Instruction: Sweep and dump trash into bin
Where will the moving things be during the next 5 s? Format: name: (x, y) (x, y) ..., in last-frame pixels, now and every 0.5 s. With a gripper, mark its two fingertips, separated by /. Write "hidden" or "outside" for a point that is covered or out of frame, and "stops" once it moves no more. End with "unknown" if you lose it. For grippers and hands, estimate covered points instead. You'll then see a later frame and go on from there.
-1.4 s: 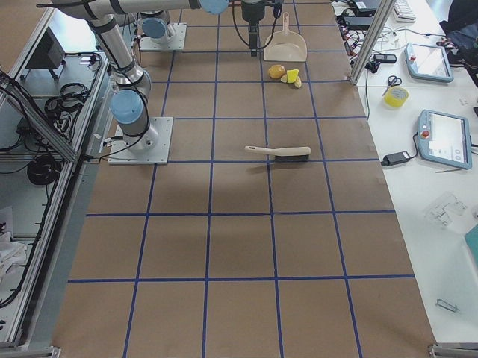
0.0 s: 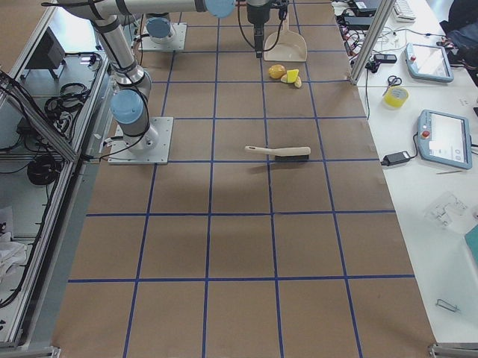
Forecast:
beige hand brush with black bristles: (281, 153) (281, 153) (281, 153) (281, 153) (281, 153) (281, 153) (281, 153) (281, 153) (283, 151) (285, 149) (280, 128)
robot's left gripper: outside outside (289, 3)/(274, 4) (298, 8)/(284, 8) (297, 17)/(283, 17) (292, 23)/(279, 21) (291, 24)/(279, 23) (288, 26)/(281, 25) stops
robot's right gripper: (260, 42)/(259, 57) (265, 65)/(266, 80) (267, 95)/(269, 112) (267, 122)/(271, 139) (259, 135)/(264, 152) (253, 142)/(256, 159) (251, 144)/(254, 159) (252, 148)/(253, 156) (252, 150)/(253, 155) (256, 145)/(256, 150) (255, 121)/(255, 125)

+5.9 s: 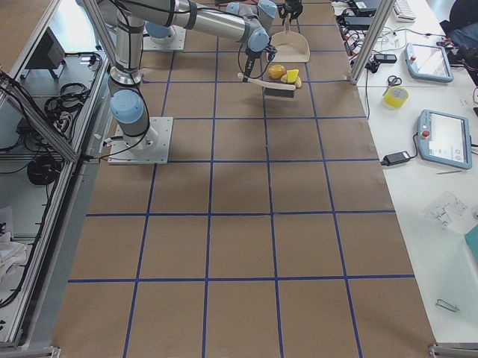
beige hand brush with black bristles: (270, 87) (272, 83) (274, 79) (276, 75) (276, 67) (276, 59) (277, 53) (277, 48) (284, 47) (290, 54) (292, 75)
orange-brown bread roll: (276, 72) (277, 71) (277, 71) (277, 70) (276, 62) (275, 53) (276, 48) (278, 45) (279, 45) (281, 43) (282, 41)
yellow sponge piece: (292, 75) (293, 74) (293, 73) (294, 72) (294, 64) (294, 54) (293, 49) (291, 45) (292, 44) (294, 41) (296, 39)
pale curved bread piece: (294, 81) (295, 80) (296, 79) (296, 78) (296, 69) (296, 59) (296, 54) (297, 51) (298, 50) (299, 47) (300, 44)
robot's right gripper: (245, 80)/(245, 82) (246, 72)/(245, 75) (249, 70)/(248, 72) (252, 67)/(250, 70) (251, 62)/(250, 64) (250, 54)/(249, 57) (250, 46)/(249, 49) (252, 41)/(251, 44) (254, 42)/(254, 45) (264, 45)/(263, 48) (265, 67)/(265, 71)

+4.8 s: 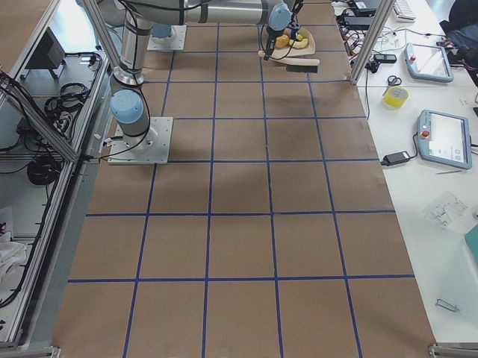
beige hand brush with black bristles: (292, 63) (293, 97) (294, 130) (292, 138) (290, 147) (289, 150) stops
robot's left gripper: (290, 22)/(285, 22) (286, 5)/(281, 5) outside outside outside outside outside outside outside outside outside
robot's right gripper: (266, 57)/(266, 60) (262, 89)/(262, 94) (265, 127)/(266, 132) (263, 145)/(264, 150) (261, 147)/(262, 152) (261, 148)/(261, 153) (260, 148)/(261, 153) (260, 149)/(261, 154) (260, 148)/(261, 156) (266, 142)/(267, 154) (271, 108)/(273, 125)

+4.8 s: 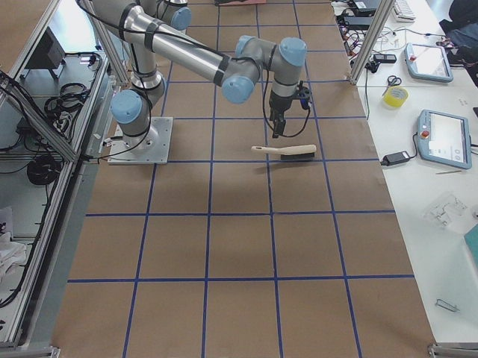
beige dustpan: hidden hidden (273, 0) (283, 14) (285, 30) (287, 42) stops
robot's left gripper: outside outside outside (286, 1)/(281, 1) (291, 19)/(286, 18) (292, 26)/(287, 25) (291, 27)/(286, 27) (289, 28)/(283, 27) (287, 27)/(281, 26) (291, 18)/(276, 16) outside
robot's right gripper: (272, 122)/(275, 137) (265, 82)/(267, 99) (259, 45)/(258, 59) (259, 39)/(259, 53) (262, 42)/(264, 56) (257, 43)/(259, 57) stops

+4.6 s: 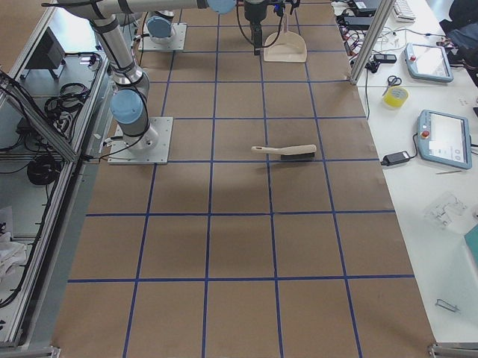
robot's left gripper: (290, 16)/(275, 14) outside outside outside outside outside outside outside stops

